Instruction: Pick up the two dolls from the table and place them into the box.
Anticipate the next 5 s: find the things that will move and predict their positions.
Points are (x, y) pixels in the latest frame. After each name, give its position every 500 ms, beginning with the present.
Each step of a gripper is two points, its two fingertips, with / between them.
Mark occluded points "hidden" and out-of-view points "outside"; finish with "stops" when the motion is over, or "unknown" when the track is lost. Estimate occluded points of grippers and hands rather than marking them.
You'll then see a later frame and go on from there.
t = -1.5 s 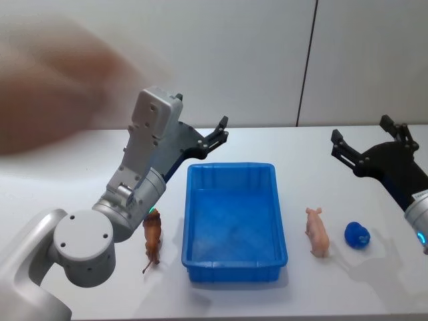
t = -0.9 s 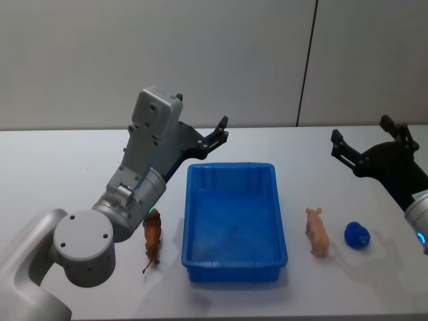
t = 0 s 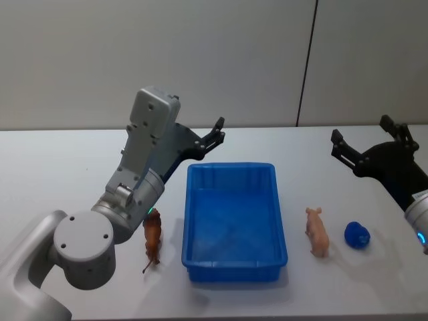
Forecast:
brown toy lion: (152, 235) (152, 235) (152, 235) (152, 235) (152, 235) (152, 235) (152, 235) (152, 235) (148, 230) (145, 208) (156, 171)
robot's left gripper: (174, 100)/(217, 120) (155, 116)/(199, 131) (140, 144)/(183, 154) (132, 174)/(174, 180) (129, 196)/(170, 200) (129, 210)/(169, 213) (128, 222)/(167, 225) (132, 233)/(165, 235) (137, 236)/(153, 238) (135, 208)/(149, 211) (145, 170)/(160, 174)

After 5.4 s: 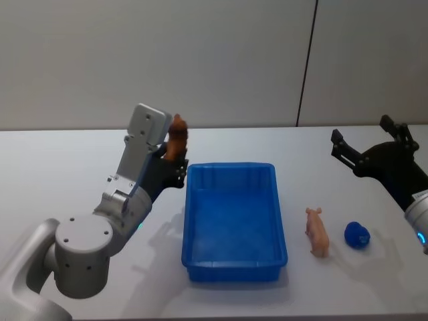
brown toy lion: (175, 144) (211, 178) (248, 211) (255, 218) stops
blue rubber duck: (357, 235) (357, 235) (357, 235) (357, 235) (357, 235) (357, 235) (357, 235) (357, 235) (357, 235) (358, 235) (353, 226)
robot's left gripper: (166, 146)/(181, 151) (197, 138)/(213, 148) (207, 143)/(237, 164) (182, 143)/(217, 166) (144, 141)/(182, 160) (101, 138)/(144, 154) (84, 137)/(128, 152) (79, 137)/(124, 151) stops
robot's right gripper: (337, 135)/(383, 121) (337, 135)/(383, 121) (337, 135)/(383, 121) (337, 135)/(383, 121) (342, 145)/(387, 132) (355, 174)/(399, 164) (355, 198)/(396, 188) (348, 215)/(387, 205) (348, 229)/(385, 220) (354, 235)/(376, 230) (355, 228)/(364, 226)

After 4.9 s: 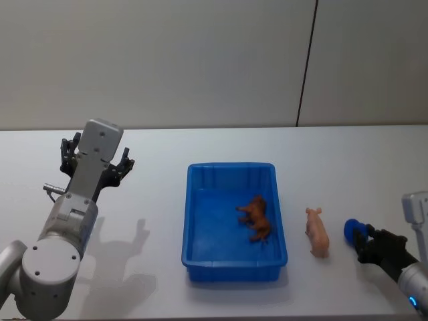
blue rubber duck: (356, 232) (342, 202) (303, 191) (268, 192) (253, 240) (248, 251) stops
pink toy pig: (318, 233) (318, 233) (318, 233) (318, 233) (318, 233) (318, 233) (318, 233) (318, 233) (318, 233) (316, 232) (310, 214)
robot's right gripper: (356, 232)/(367, 229) (345, 204)/(352, 201) (308, 178)/(312, 176) (262, 185)/(274, 176) (260, 190)/(288, 173) (292, 198)/(329, 181) (308, 224)/(347, 210) (308, 243)/(345, 230) (301, 245)/(337, 233) (303, 239)/(323, 231) (303, 220)/(317, 215)

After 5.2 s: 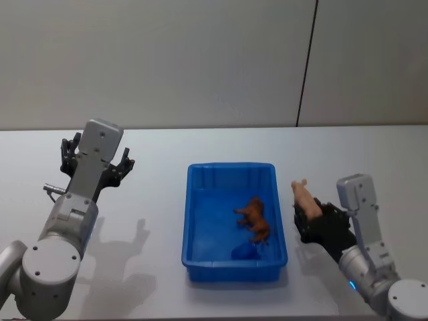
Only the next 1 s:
pink toy pig: (307, 203) (282, 173) (238, 227)
robot's right gripper: (300, 209)/(313, 204) (274, 181)/(288, 174) (235, 181)/(265, 162)

